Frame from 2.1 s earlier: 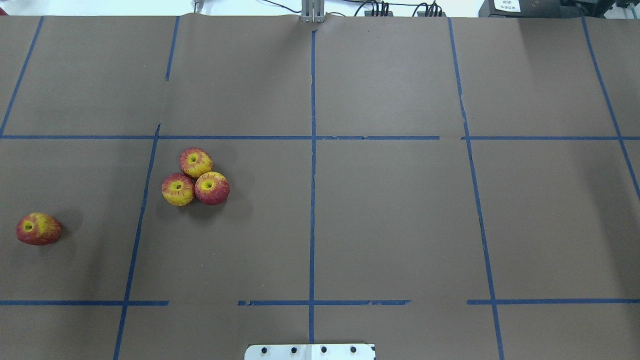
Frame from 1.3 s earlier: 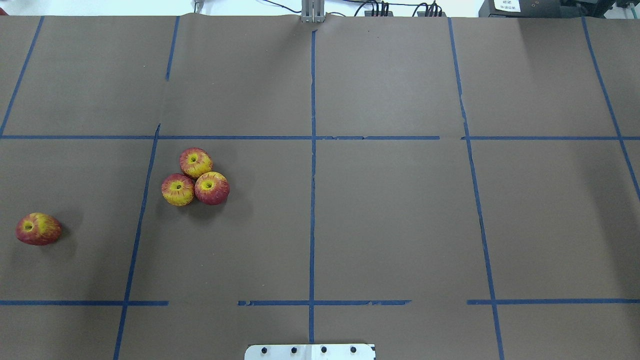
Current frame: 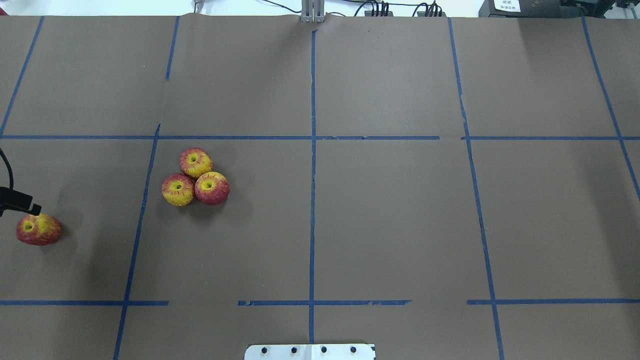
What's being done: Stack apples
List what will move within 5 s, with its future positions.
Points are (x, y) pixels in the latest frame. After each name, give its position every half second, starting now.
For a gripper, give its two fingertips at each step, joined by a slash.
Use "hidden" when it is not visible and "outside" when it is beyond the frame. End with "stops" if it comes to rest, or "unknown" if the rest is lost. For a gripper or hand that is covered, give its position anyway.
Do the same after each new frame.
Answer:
red-yellow apple: (39, 229) (39, 229) (39, 229) (40, 229) (56, 219) (97, 199) (140, 185) (182, 171) stops
robot's left gripper: (4, 213)/(38, 212) (2, 224)/(37, 224) (17, 229)/(51, 231) (26, 230)/(59, 232) (38, 228)/(63, 230) (114, 184)/(141, 181) (167, 173)/(197, 170) (172, 178)/(201, 175) (174, 182)/(203, 180) stops

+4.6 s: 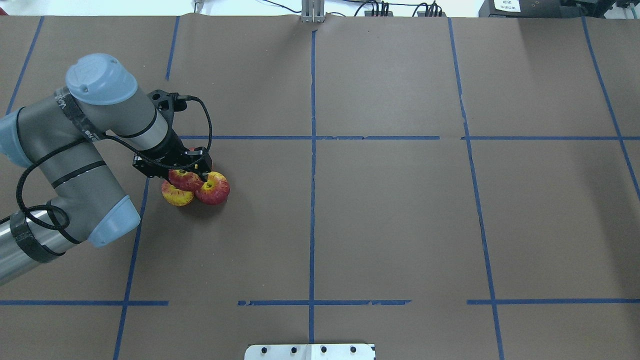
robot's left gripper: (177, 182)/(205, 180) (174, 183)/(208, 181) (157, 179)/(197, 176) (88, 159)/(133, 159) outside/(37, 152) outside outside outside stops

